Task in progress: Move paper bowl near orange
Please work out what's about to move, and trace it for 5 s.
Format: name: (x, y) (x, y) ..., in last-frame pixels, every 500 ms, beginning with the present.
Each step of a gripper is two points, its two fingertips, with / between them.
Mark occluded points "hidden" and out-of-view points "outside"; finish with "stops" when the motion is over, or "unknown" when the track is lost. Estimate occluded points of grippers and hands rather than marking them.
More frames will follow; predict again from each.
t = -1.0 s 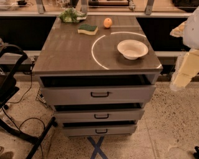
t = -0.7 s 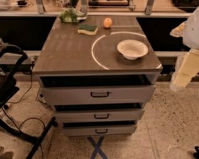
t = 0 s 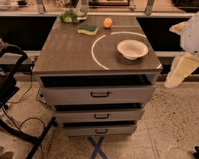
white paper bowl: (133, 49) (133, 49) (133, 49) (133, 49) (133, 49) (133, 49) (133, 49) (133, 49) (133, 49) (133, 47) (133, 43)
robot gripper with yellow fingers: (170, 29)/(167, 86) (164, 25)/(156, 79) (160, 23)/(148, 77) (157, 22)/(142, 75) (154, 22)/(137, 74) (153, 22)/(135, 70) (152, 22)/(134, 66) (153, 20)/(135, 65) (150, 19)/(133, 63) (140, 29)/(131, 57) (132, 41)/(132, 47)

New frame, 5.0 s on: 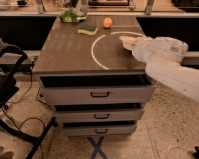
white paper bowl: (133, 43) (134, 39) (136, 36) (139, 28) (138, 18) (134, 8) (132, 4) (124, 9) (127, 9) (126, 12) (125, 15)
robot gripper with yellow fingers: (132, 41)/(132, 47) (133, 41)/(132, 46) (134, 38)/(133, 43) (137, 31)/(135, 36) (136, 22)/(134, 27) (133, 14)/(132, 18) (132, 11)/(130, 15) (126, 13)/(124, 18) (131, 11)/(130, 16) (130, 13)/(129, 18) (129, 15)/(128, 20)

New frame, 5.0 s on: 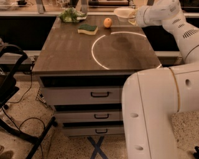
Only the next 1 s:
white paper bowl: (125, 15) (124, 17) (123, 19)
robot gripper with yellow fingers: (129, 15)/(128, 20) (128, 17)/(128, 22) (127, 19)/(127, 24)

